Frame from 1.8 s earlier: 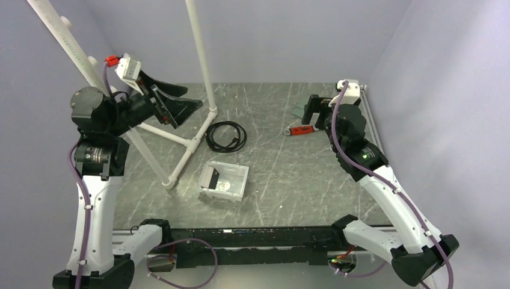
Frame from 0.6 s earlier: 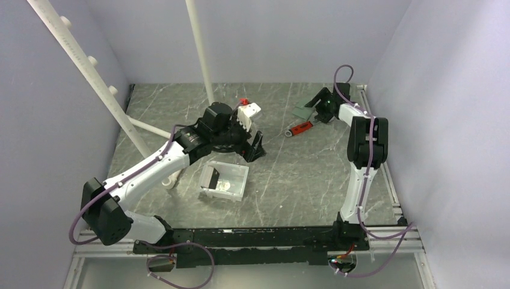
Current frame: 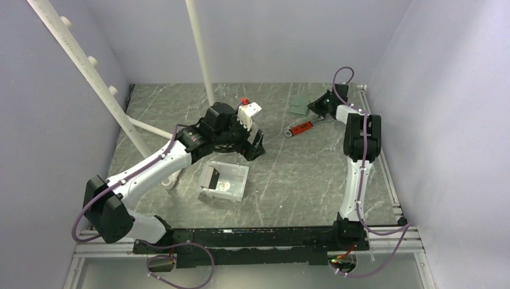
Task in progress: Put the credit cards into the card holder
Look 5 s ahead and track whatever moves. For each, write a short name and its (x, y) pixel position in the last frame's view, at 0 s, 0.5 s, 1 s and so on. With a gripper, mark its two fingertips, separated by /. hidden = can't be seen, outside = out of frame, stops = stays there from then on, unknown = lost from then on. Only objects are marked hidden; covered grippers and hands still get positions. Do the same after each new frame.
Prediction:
green card holder: (300, 106) (293, 115) (282, 160) (280, 155) (279, 150) (278, 150) (278, 146) (275, 145) (274, 147) stops
robot's left gripper: (250, 136)/(265, 151) (249, 137)/(264, 150) (264, 157)/(277, 163) (264, 153)/(275, 153) (270, 149)/(273, 148) (273, 146)/(273, 146) (261, 140)/(269, 141) (262, 145)/(267, 146) (264, 147)/(269, 148) (266, 151)/(270, 152) (268, 151)/(270, 151)
robot's right gripper: (308, 107)/(309, 107) (304, 106)/(304, 106) (289, 152)/(289, 152) (289, 149)/(289, 149) (288, 144)/(288, 144) (280, 155)/(282, 155) (277, 149)/(277, 149) (273, 151)/(274, 151) (268, 153)/(269, 153) stops

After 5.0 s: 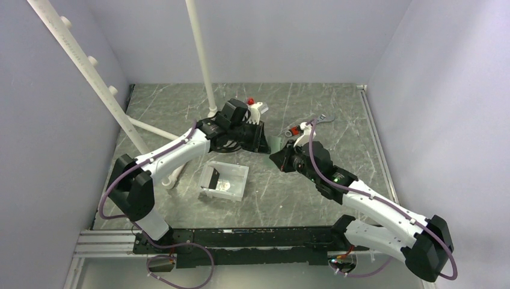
green card holder: (277, 150) (285, 147) (287, 169) (281, 174) (280, 174) (282, 174) (282, 173) (279, 171) stops
robot's left gripper: (268, 151)/(269, 151) (264, 149)/(264, 149) (273, 168)/(273, 168) (277, 167)/(277, 167) (277, 167)/(277, 167) (283, 164)/(283, 164) (267, 162)/(267, 162) (255, 164)/(256, 164) (257, 152)/(264, 154) (262, 174)/(264, 174) (263, 174)/(265, 174)
robot's right gripper: (271, 156)/(272, 156) (283, 149)/(284, 149) (288, 173)/(291, 174) (292, 166)/(304, 168) (286, 169)/(294, 170) (289, 168)/(296, 171) (288, 171)/(292, 173) (271, 172)/(276, 173) (267, 172)/(269, 173) (279, 166)/(286, 169) (285, 171)/(293, 174)

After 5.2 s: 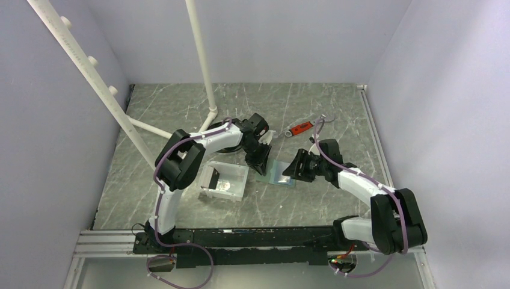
green card holder: (276, 172) (273, 171) (267, 169) (267, 167) (266, 166) (267, 166) (270, 164) (272, 162) (274, 160) (274, 158) (272, 155)
robot's left gripper: (263, 174)/(265, 174) (263, 174)/(265, 174) (254, 151)/(259, 153) (250, 149)/(254, 150) (257, 160)/(257, 160) (253, 164)/(253, 164) (263, 163)/(263, 163) (272, 152)/(273, 152) (266, 155)/(268, 155) (263, 160)/(265, 160) (268, 159)/(270, 159)
robot's right gripper: (284, 173)/(291, 176) (278, 169)/(283, 172) (262, 164)/(268, 168) (255, 155)/(260, 159) (256, 161)/(261, 164) (261, 169)/(265, 171) (277, 159)/(280, 162) (286, 149)/(292, 151) (270, 166)/(273, 167) (283, 167)/(286, 168) (286, 159)/(291, 160)

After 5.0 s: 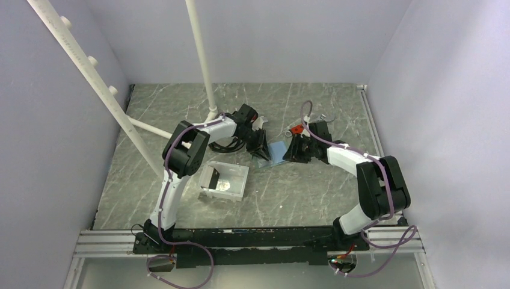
robot's left gripper: (268, 159)/(270, 159) (265, 155)/(266, 155) (259, 151)/(265, 151) (246, 129)/(260, 131) (218, 167)/(234, 167) (201, 177)/(224, 178) (195, 176)/(215, 180) (197, 175)/(214, 179) (198, 176)/(210, 179) (200, 175)/(207, 177) (202, 176)/(205, 177)
robot's right gripper: (284, 158)/(289, 159) (276, 155)/(278, 157) (280, 154)/(284, 155) (259, 161)/(266, 160) (259, 157)/(266, 157) (258, 154)/(267, 152) (260, 162)/(269, 160) stops

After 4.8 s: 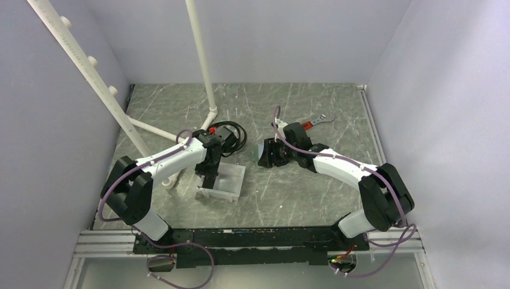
robot's left gripper: (202, 176)/(206, 177) (196, 175)/(212, 179) (197, 177)/(218, 183) (200, 177)/(212, 181) (194, 176)/(214, 182) (197, 178)/(218, 184) (202, 179)/(210, 182) (197, 177)/(215, 182) (199, 175)/(213, 179) stops

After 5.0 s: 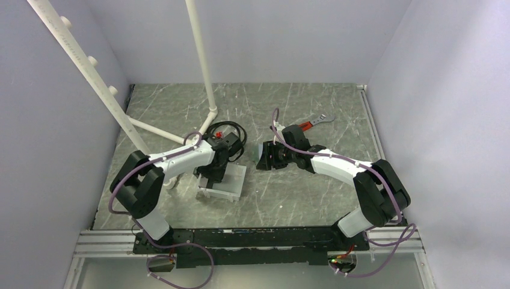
black credit card: (211, 179) (207, 178) (205, 177) (203, 175) (223, 157) (254, 144) (266, 146) (267, 152) stops
robot's left gripper: (199, 177)/(211, 181) (198, 175)/(207, 178) (201, 175)/(204, 176) (204, 173)/(204, 173) (224, 154)/(224, 154) (259, 138)/(259, 138) (267, 146)/(267, 146) (266, 153)/(266, 153) stops
robot's right gripper: (257, 167)/(266, 165) (257, 167)/(266, 165) (257, 167)/(265, 166) (257, 167)/(265, 166) (266, 155)/(276, 154) (278, 143)/(281, 144) (280, 147)/(281, 147) stops

